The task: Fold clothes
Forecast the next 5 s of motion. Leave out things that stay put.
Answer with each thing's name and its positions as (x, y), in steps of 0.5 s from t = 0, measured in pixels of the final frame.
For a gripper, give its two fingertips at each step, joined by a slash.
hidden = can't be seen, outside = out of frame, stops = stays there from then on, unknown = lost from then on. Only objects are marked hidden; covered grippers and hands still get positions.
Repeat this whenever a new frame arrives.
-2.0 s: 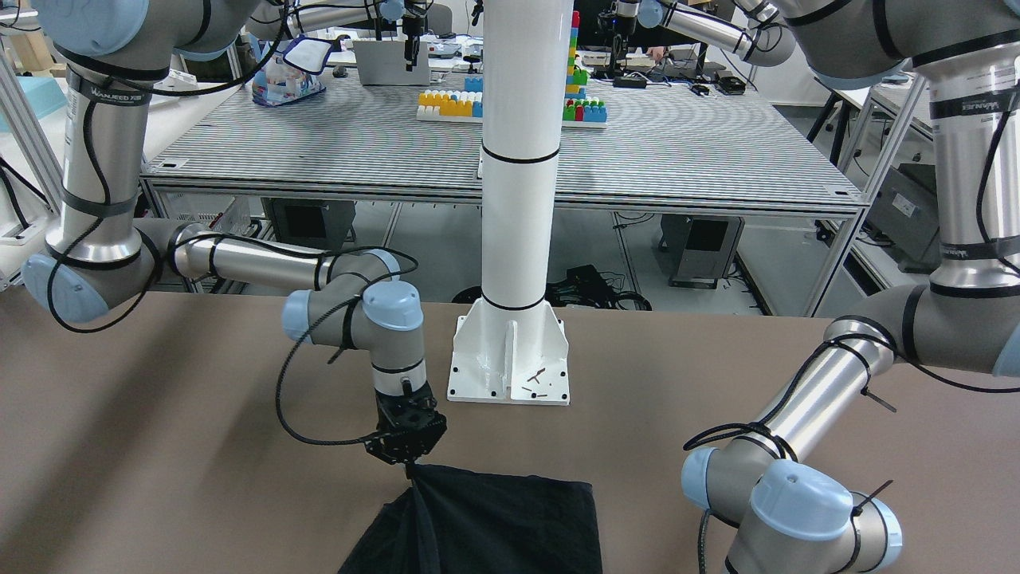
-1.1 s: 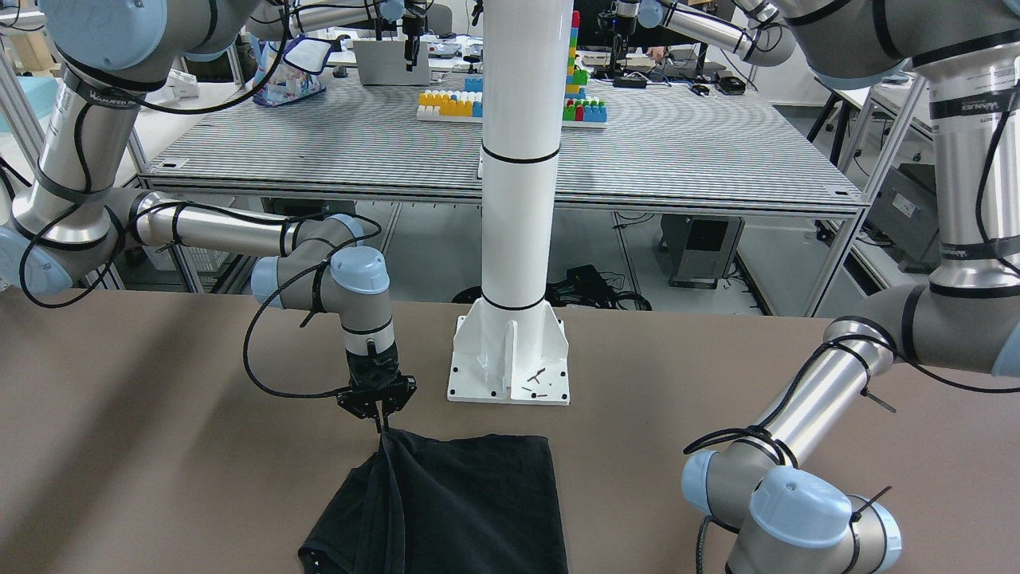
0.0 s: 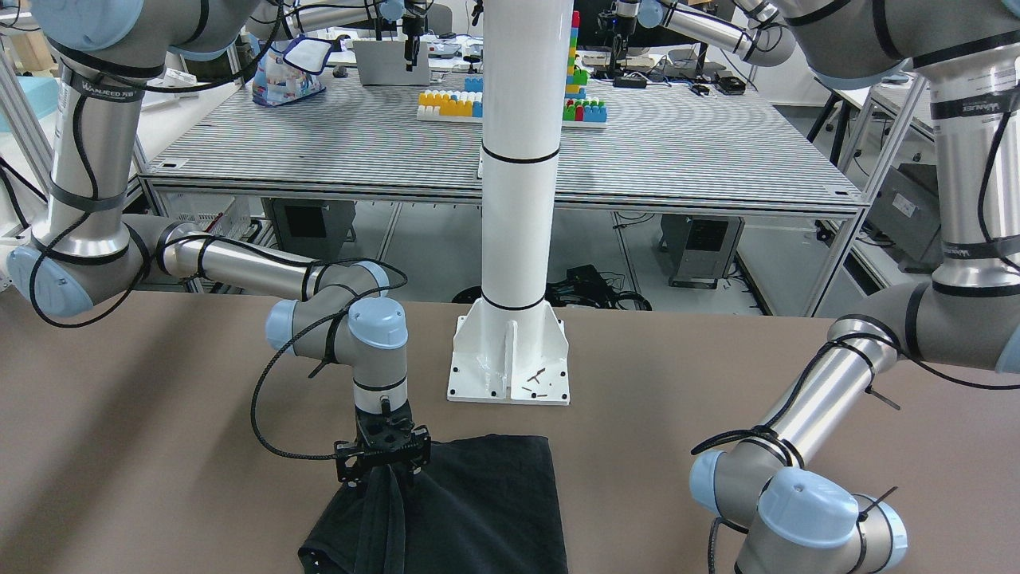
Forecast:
left gripper: (351, 485)/(418, 472) (362, 487)/(411, 478) (373, 489)/(404, 483) (385, 491)/(398, 489) (361, 486)/(371, 485) (341, 486)/(358, 483) (330, 493)/(364, 486) outside outside outside outside

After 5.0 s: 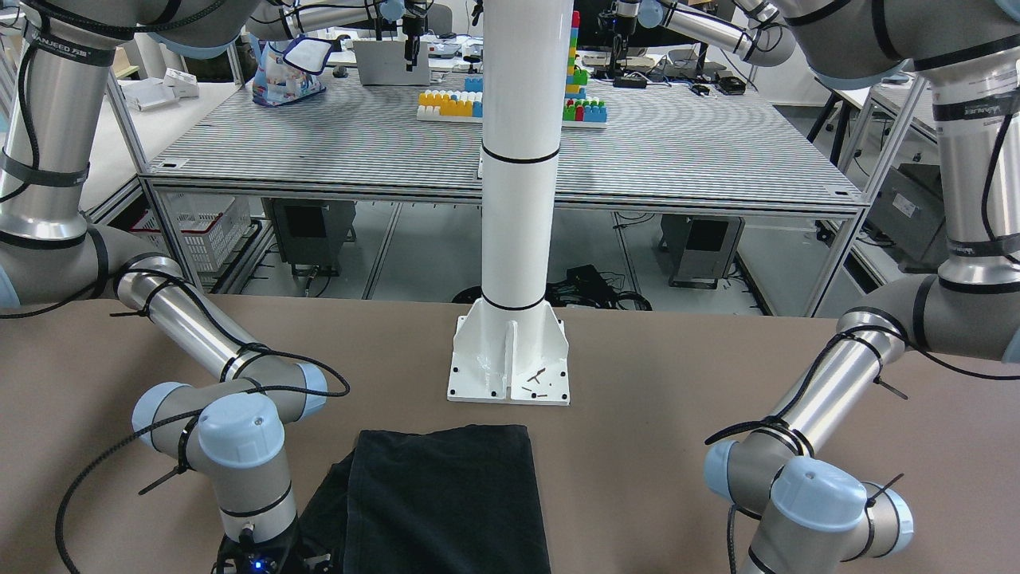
left gripper: outside outside (342, 480)/(364, 486) (344, 470)/(366, 476) (346, 460)/(367, 466) (356, 451)/(371, 453) (367, 447)/(376, 443) (376, 439)/(385, 434) (389, 426)/(397, 420) (400, 415)/(408, 408) (400, 415)/(408, 408)
right gripper: outside outside outside outside outside outside outside outside outside (541, 444)/(575, 447) (534, 413)/(556, 422)

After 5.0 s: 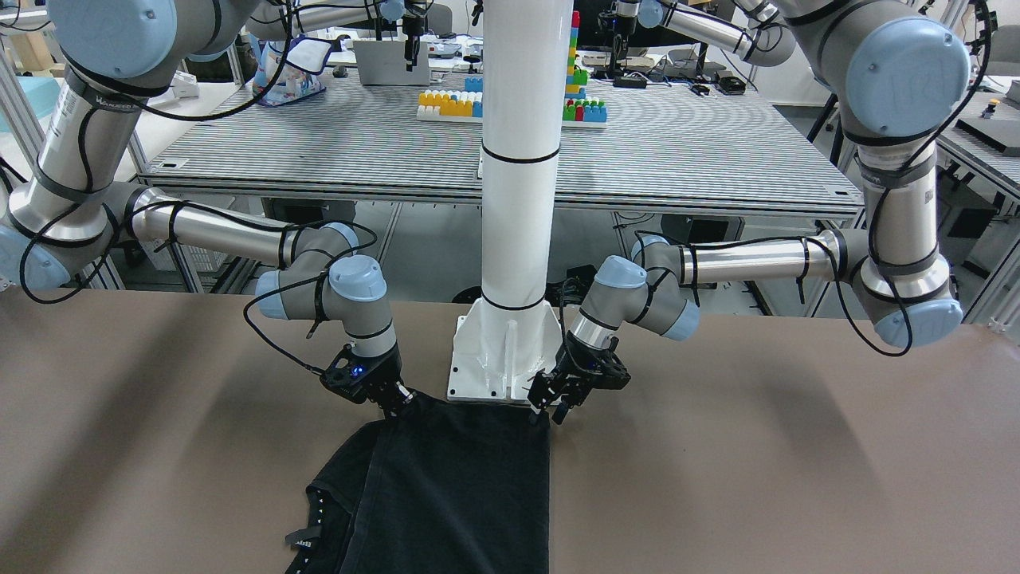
black shirt: (440, 493) (441, 491) (441, 497) (440, 520) (439, 542) (436, 561) (427, 565) stops
left gripper: (400, 415)/(408, 408) (401, 409)/(409, 402) (395, 422)/(403, 416) (374, 475)/(383, 469) (353, 528)/(363, 522) (336, 569)/(347, 563) outside outside outside outside outside
right gripper: (534, 413)/(556, 423) (540, 403)/(552, 409) (543, 397)/(550, 400) outside outside outside outside outside outside outside outside

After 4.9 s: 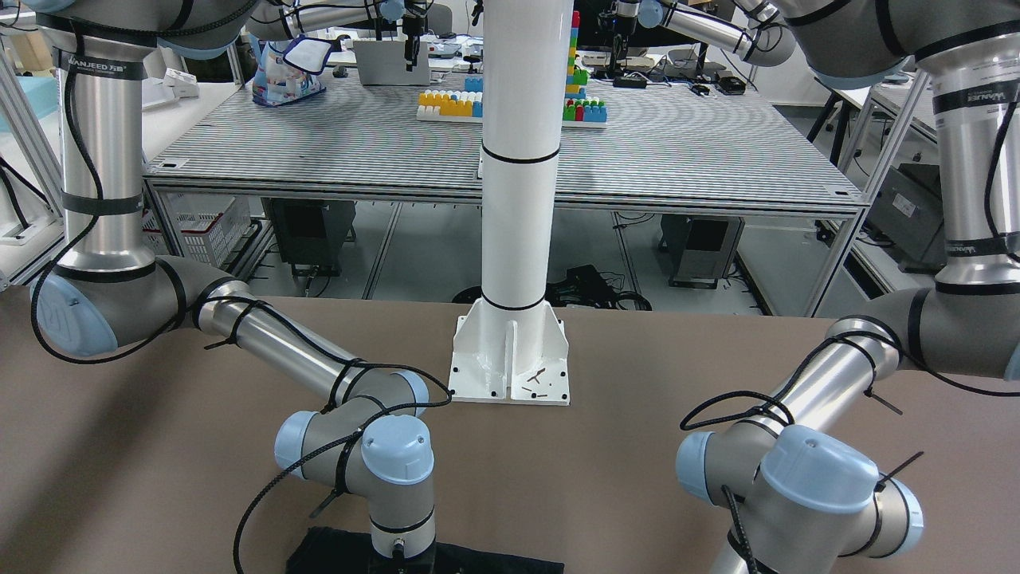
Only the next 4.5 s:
black shirt: (421, 568) (420, 568) (411, 569) (401, 571) (395, 571) (390, 571) (385, 571) stops

